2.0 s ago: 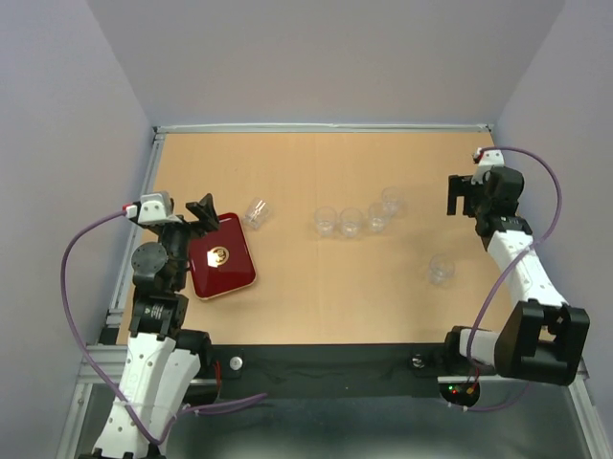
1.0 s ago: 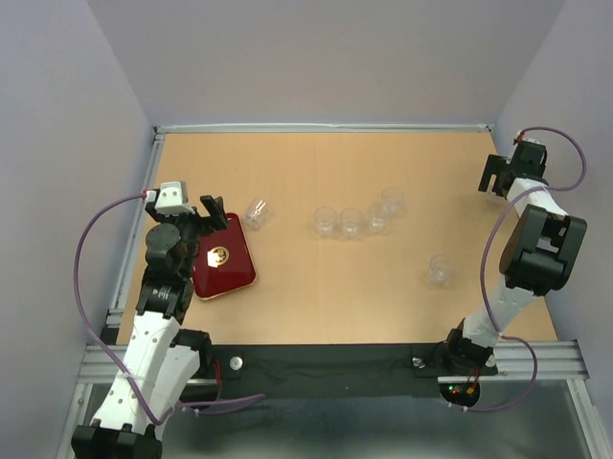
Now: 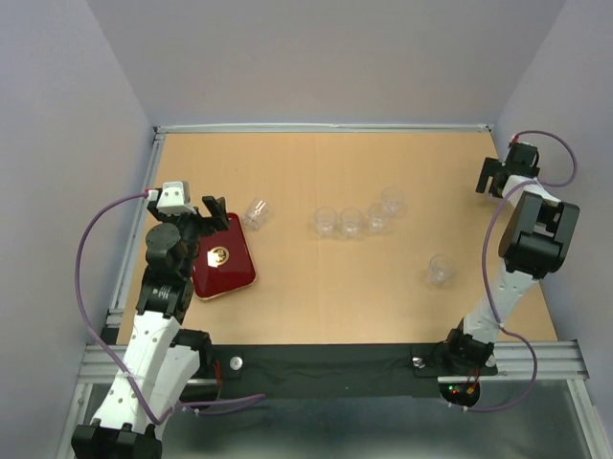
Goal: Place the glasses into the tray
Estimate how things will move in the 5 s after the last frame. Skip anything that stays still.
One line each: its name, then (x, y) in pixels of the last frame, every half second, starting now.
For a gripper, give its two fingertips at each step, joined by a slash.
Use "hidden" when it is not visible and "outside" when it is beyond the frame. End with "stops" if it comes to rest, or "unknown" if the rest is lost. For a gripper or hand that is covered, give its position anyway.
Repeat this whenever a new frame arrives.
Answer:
clear glass tumbler: hidden hidden hidden hidden hidden (332, 194) (312, 215) (292, 231) (292, 231) (292, 236) (292, 237)
robot's left gripper: (187, 200)/(221, 197) (188, 200)/(222, 198) (189, 200)/(223, 198) (205, 195)/(237, 198) (238, 190)/(261, 191) (255, 182)/(270, 177) (263, 199)/(277, 191) (268, 215)/(283, 210) (270, 225)/(286, 224) (267, 217)/(283, 216) (274, 225)/(286, 227)
robot's right gripper: (489, 191)/(521, 197) (491, 194)/(519, 199) (490, 197)/(517, 200) (456, 182)/(483, 171) (399, 170)/(412, 145) (340, 206)/(337, 182) (313, 226)/(306, 209) (301, 240)/(291, 225) (301, 240)/(290, 225) (301, 247)/(290, 232) (301, 247)/(291, 231)

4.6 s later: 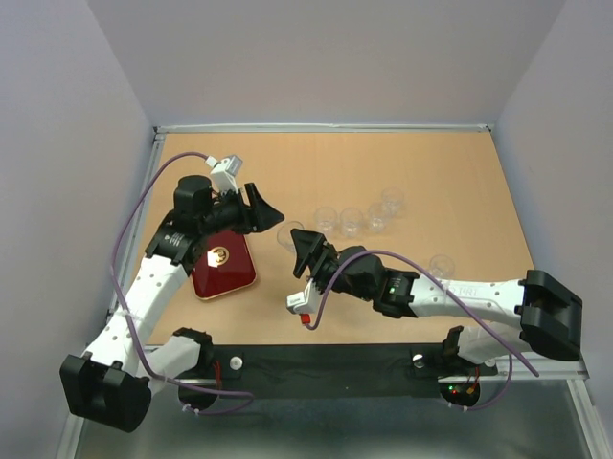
clear glass tumbler: (292, 237) (292, 237) (290, 237) (285, 235) (241, 218) (212, 222) (198, 224) (196, 227) stops
robot's left gripper: (268, 217)/(284, 216) (275, 228)/(286, 230) (288, 230)/(288, 230) (280, 227)/(280, 227) (231, 212)/(231, 212) (197, 222)/(197, 222) (184, 225)/(184, 225) (182, 226)/(182, 226) (169, 223)/(188, 211) (199, 199)/(228, 194) (240, 194)/(267, 200)
robot's right gripper: (301, 247)/(290, 231) (301, 247)/(291, 231) (301, 248)/(289, 233) (302, 249)/(290, 229) (323, 241)/(321, 212) (353, 188)/(378, 158) (365, 178)/(394, 155) (388, 209)/(414, 189) (391, 205)/(418, 185) (390, 209)/(415, 188) (389, 210)/(414, 189)

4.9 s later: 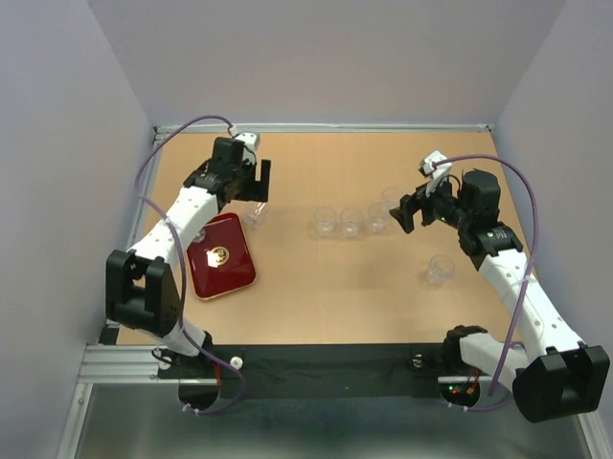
clear glass tumbler: (257, 213) (260, 214) (264, 214) (268, 215) (294, 214) (306, 220) (316, 227) (315, 226) (308, 218) (265, 225) (229, 229)
robot's left gripper: (236, 190)/(264, 193) (244, 204)/(268, 214) (248, 212)/(269, 222) (261, 209)/(277, 218) (280, 208)/(298, 220) (294, 217)/(310, 235) (304, 225)/(318, 245) (306, 226)/(320, 245) (276, 207)/(304, 234) (202, 210)/(241, 220) (156, 224)/(193, 223)
robot's right gripper: (389, 210)/(415, 188) (389, 210)/(414, 189) (389, 211)/(413, 189) (387, 214)/(412, 192) (370, 218)/(385, 200) (327, 211)/(331, 204) (319, 218)/(323, 215) (316, 226)/(317, 226) (313, 210)/(314, 210) (274, 214)/(274, 214) (234, 220)/(235, 219)

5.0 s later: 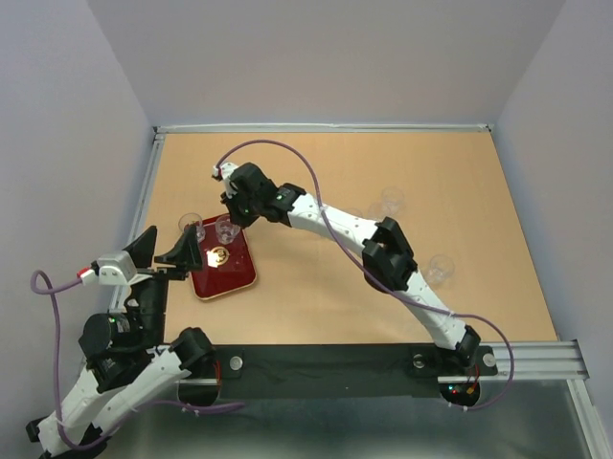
clear glass tumbler: (326, 222) (326, 222) (326, 222) (326, 222) (326, 222) (326, 222) (326, 222) (325, 223) (289, 230) (247, 239) (206, 248)
robot's left gripper: (155, 224)/(192, 223) (155, 225)/(192, 223) (155, 225)/(192, 223) (167, 224)/(204, 223) (240, 213)/(274, 216) (293, 204)/(317, 203) (308, 214)/(327, 210) (312, 219)/(317, 218) (289, 220)/(289, 220) (219, 236)/(219, 236) (195, 252)/(195, 252)
robot's right gripper: (234, 220)/(234, 219) (230, 213)/(231, 212) (219, 217)/(237, 198) (248, 195)/(266, 166) (368, 187)/(393, 164) (415, 203)/(442, 195) (415, 198)/(443, 188) stops

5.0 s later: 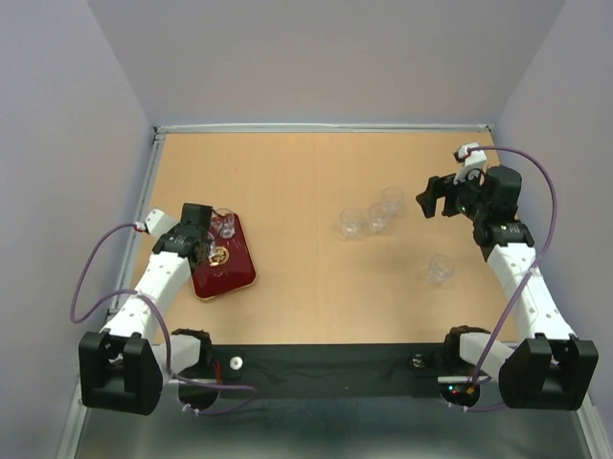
robot's left gripper: (194, 252)/(194, 252) (187, 255)/(187, 255) (177, 261)/(189, 242) (183, 232)/(209, 212) (222, 217)/(248, 214) (226, 211)/(252, 214) (224, 210)/(251, 214) (226, 210)/(252, 215) (227, 211)/(253, 216) stops
robot's right gripper: (417, 196)/(445, 186) (417, 196)/(445, 186) (417, 195)/(446, 186) (412, 199)/(439, 188) (404, 216)/(427, 204) (431, 238)/(455, 222) (441, 260)/(455, 250) (445, 262)/(450, 258) (444, 264)/(450, 260) (446, 264)/(465, 253) (452, 262)/(456, 260)

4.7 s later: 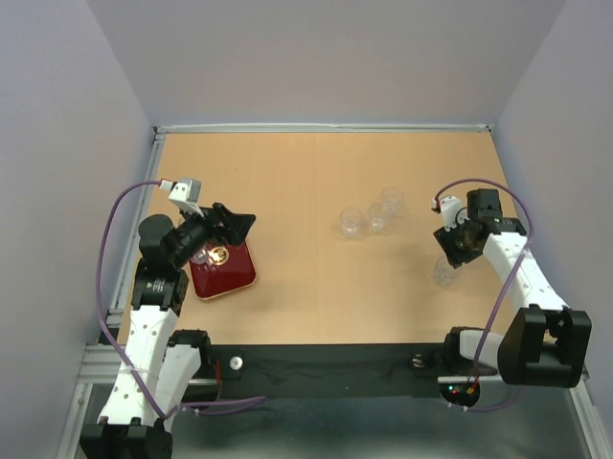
clear glass tumbler: (445, 270) (427, 263) (408, 255) (378, 244) (368, 241) (365, 241) (361, 240) (351, 241) (329, 244) (269, 240) (245, 239)
robot's left gripper: (228, 210)/(253, 215) (238, 214)/(260, 220) (284, 232)/(299, 236) (334, 244)/(352, 241) (344, 249)/(360, 247) (344, 244)/(363, 241) (346, 247)/(363, 245) (344, 240)/(344, 240) (322, 244)/(322, 244) (260, 242)/(260, 242) (234, 243)/(234, 243)
robot's right gripper: (450, 262)/(463, 254) (449, 260)/(449, 260) (416, 247)/(416, 247) (378, 237)/(379, 236) (374, 231)/(375, 231) (373, 232)/(374, 231) (370, 234)/(370, 233) (363, 233)/(364, 233) (362, 233)/(386, 212) (387, 241)/(411, 223) (389, 237)/(414, 217)

